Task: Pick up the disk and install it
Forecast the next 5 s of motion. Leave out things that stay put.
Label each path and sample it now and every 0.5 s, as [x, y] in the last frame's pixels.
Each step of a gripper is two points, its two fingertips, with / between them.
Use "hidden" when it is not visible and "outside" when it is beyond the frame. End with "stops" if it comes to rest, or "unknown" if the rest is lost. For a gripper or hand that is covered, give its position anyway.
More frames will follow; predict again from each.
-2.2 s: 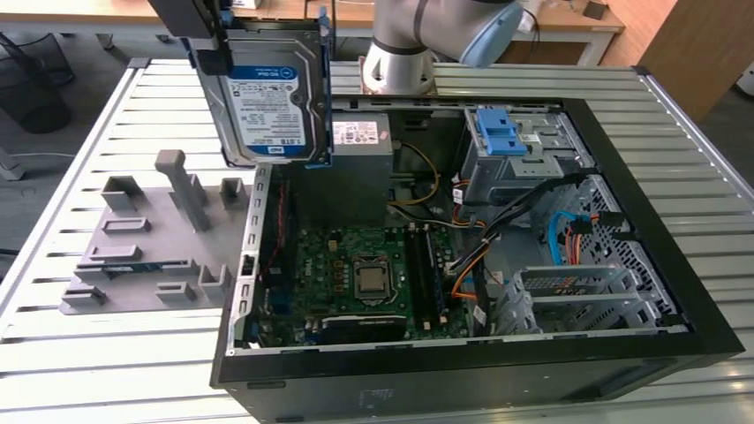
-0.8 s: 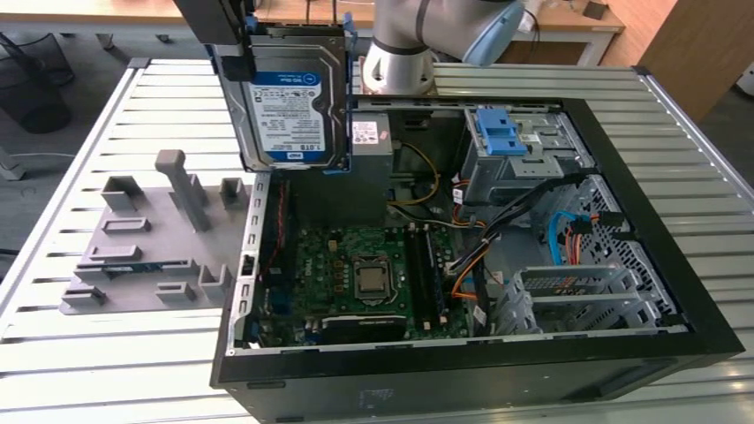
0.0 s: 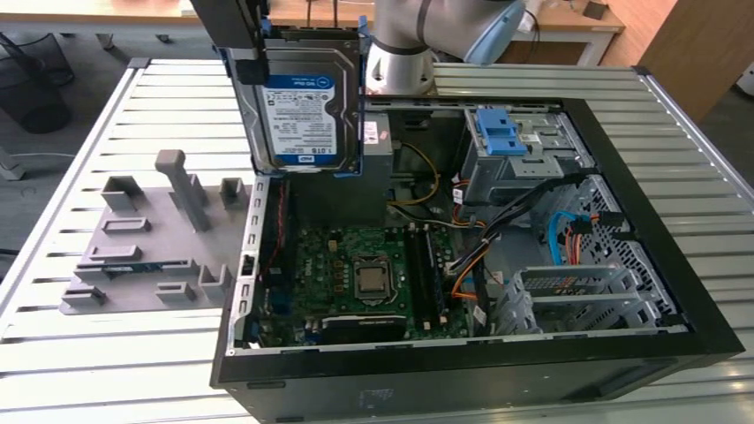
hard disk in blue caddy: [303, 102] [312, 105] [322, 106] [331, 108] [342, 109] [353, 109] [365, 110] [377, 110] [389, 111] [402, 111] [416, 111]
gripper: [264, 65]/[259, 83] [272, 67]/[268, 85] [281, 68]/[278, 87] [290, 70]/[287, 89] [300, 72]/[297, 91] [310, 73]/[308, 92] [324, 73]/[322, 92] [339, 73]/[338, 92] [351, 73]/[352, 92] [364, 73]/[365, 92] [377, 73]/[378, 92]

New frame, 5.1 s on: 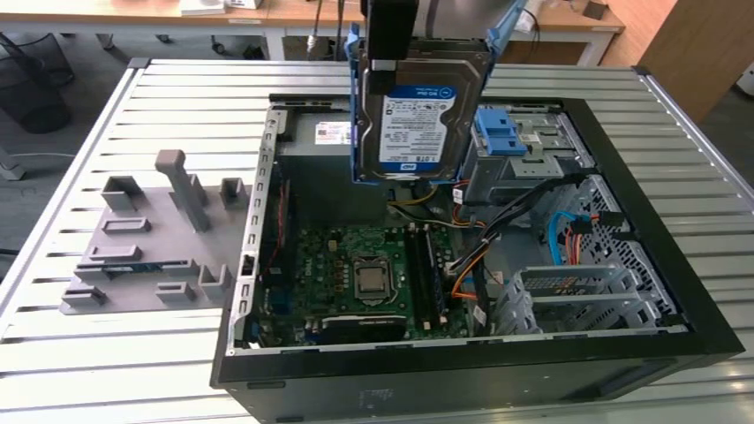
hard disk in blue caddy: [418, 111] [421, 111] [423, 111] [423, 112] [424, 116] [425, 122] [432, 130] [438, 137] [445, 141] [452, 146] [457, 155]
gripper: [379, 73]/[381, 92] [383, 73]/[385, 92] [384, 73]/[385, 92] [384, 74]/[386, 92] [384, 77]/[386, 96] [386, 85]/[387, 104] [387, 95]/[389, 116] [394, 99]/[397, 120] [408, 100]/[411, 121] [409, 106]/[412, 128] [411, 117]/[415, 140]

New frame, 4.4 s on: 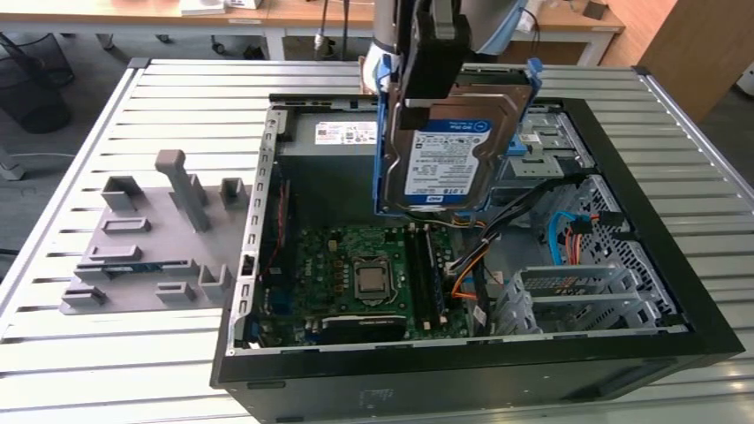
hard disk in blue caddy: [451, 144] [456, 153] [464, 160] [474, 164] [484, 168] [490, 178] [493, 186] [494, 187] [494, 187] [497, 187] [508, 187]
gripper: [409, 104]/[412, 126] [411, 115]/[414, 138] [419, 120]/[424, 144] [437, 122]/[442, 145] [443, 127]/[448, 151] [446, 138]/[451, 164] [448, 147]/[454, 173] [448, 147]/[454, 173] [448, 147]/[454, 174] [450, 147]/[457, 174] [463, 147]/[470, 173]

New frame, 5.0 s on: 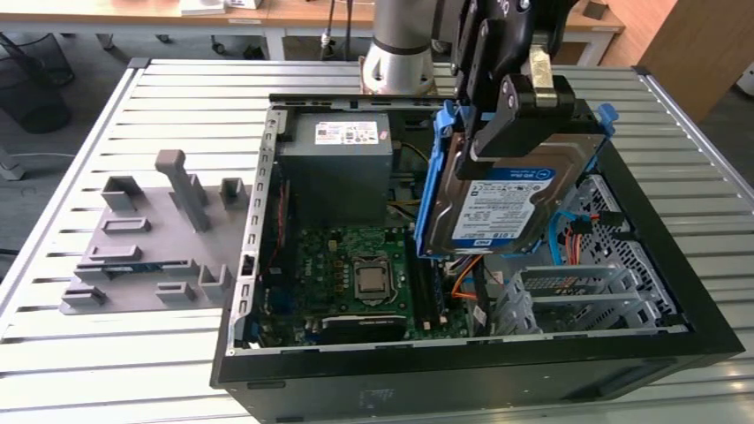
hard disk in blue caddy: [508, 187] [508, 187] [509, 188] [511, 191] [512, 194] [521, 196] [531, 201] [540, 207] [556, 210] [573, 211] [584, 213]
gripper: [463, 147]/[470, 173] [464, 147]/[471, 173] [464, 147]/[471, 173] [464, 147]/[471, 173] [465, 153]/[473, 179] [474, 156]/[482, 183] [488, 160]/[497, 187] [494, 167]/[503, 195] [511, 170]/[521, 197] [532, 171]/[543, 198] [546, 172]/[558, 200]

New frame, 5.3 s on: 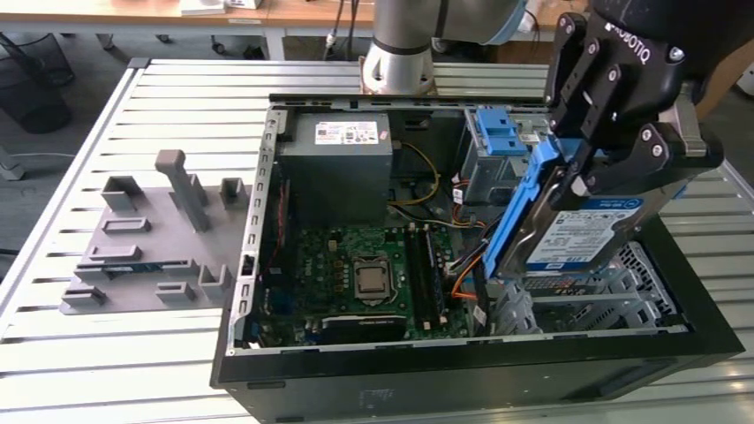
hard disk in blue caddy: [590, 214] [593, 217] [598, 218] [605, 218] [613, 218] [617, 219] [622, 221] [627, 223] [630, 224] stops
gripper: [550, 175]/[562, 203] [555, 178]/[567, 206] [557, 178]/[569, 206] [568, 178]/[581, 206] [573, 179]/[587, 207] [581, 181]/[595, 208] [586, 183]/[600, 211] [589, 185]/[604, 213] [594, 186]/[609, 214] stops

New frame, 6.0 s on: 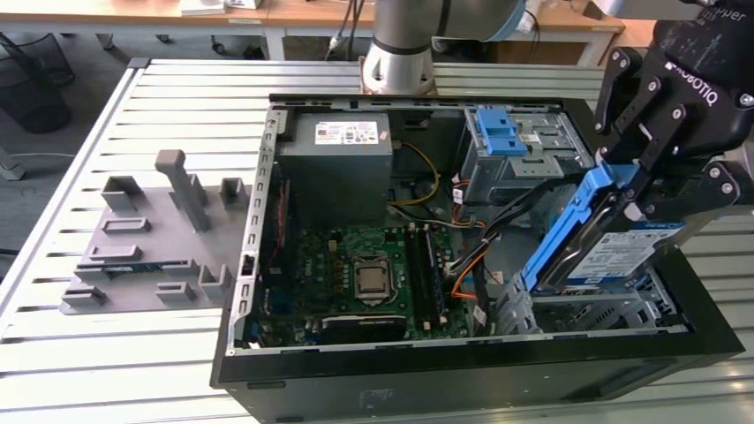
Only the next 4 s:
hard disk in blue caddy: [633, 234] [631, 236] [629, 239] [626, 243] [623, 246] [620, 249] [618, 252] [615, 254] [613, 257]
gripper: [596, 197]/[611, 224] [595, 200]/[610, 228] [593, 203]/[608, 231] [591, 207]/[605, 234] [589, 210]/[603, 237] [587, 212]/[601, 240] [585, 215]/[598, 243] [583, 218]/[596, 245] [581, 221]/[594, 248]

